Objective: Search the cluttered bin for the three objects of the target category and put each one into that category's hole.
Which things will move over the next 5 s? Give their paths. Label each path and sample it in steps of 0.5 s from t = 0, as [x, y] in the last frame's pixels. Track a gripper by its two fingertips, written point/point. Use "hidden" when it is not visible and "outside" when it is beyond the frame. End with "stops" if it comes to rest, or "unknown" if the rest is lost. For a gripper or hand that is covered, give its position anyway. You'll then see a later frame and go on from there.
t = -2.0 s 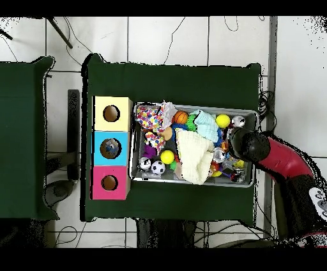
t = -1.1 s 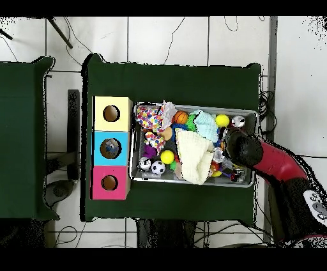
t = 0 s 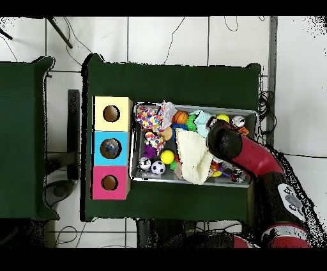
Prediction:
gripper: [217, 120]/[225, 125] [222, 123]/[231, 128] [226, 129]/[235, 134] [227, 129]/[236, 135] [230, 127]/[238, 134] [238, 131]/[244, 139] [243, 135]/[249, 143] [237, 133]/[243, 141] [237, 132]/[243, 140] [237, 132]/[242, 140] [235, 133]/[240, 141]

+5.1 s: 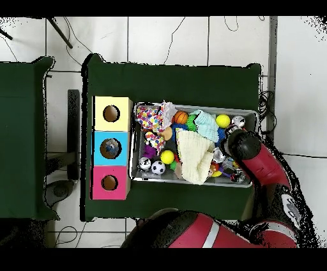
gripper: [235, 134]/[239, 140] [237, 136]/[237, 137] [236, 136]/[237, 136] [237, 133]/[237, 133] [238, 124]/[239, 125] [231, 117]/[231, 118] [214, 120]/[215, 120] [200, 133]/[201, 134] [174, 146]/[175, 146] [156, 149]/[157, 149] [149, 148]/[150, 148]

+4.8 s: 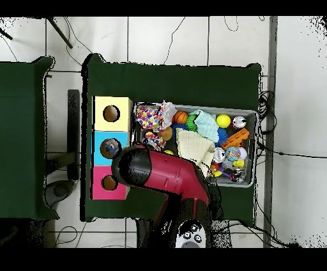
gripper: [153, 149]/[154, 149] [141, 149]/[142, 149] [125, 150]/[126, 150] [122, 151]/[123, 151] [122, 148]/[123, 148] [121, 142]/[122, 142] [120, 139]/[121, 139] [117, 142]/[117, 142] [115, 148]/[116, 148] [111, 147]/[122, 150] [112, 149]/[122, 152]

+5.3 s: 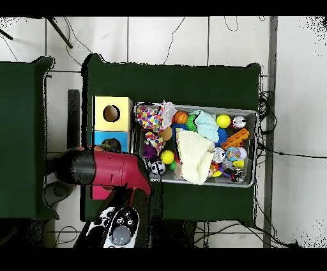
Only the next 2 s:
gripper: [113, 149]/[124, 151] [133, 139]/[144, 143] [161, 131]/[172, 136] [181, 130]/[191, 136] [182, 130]/[193, 136]

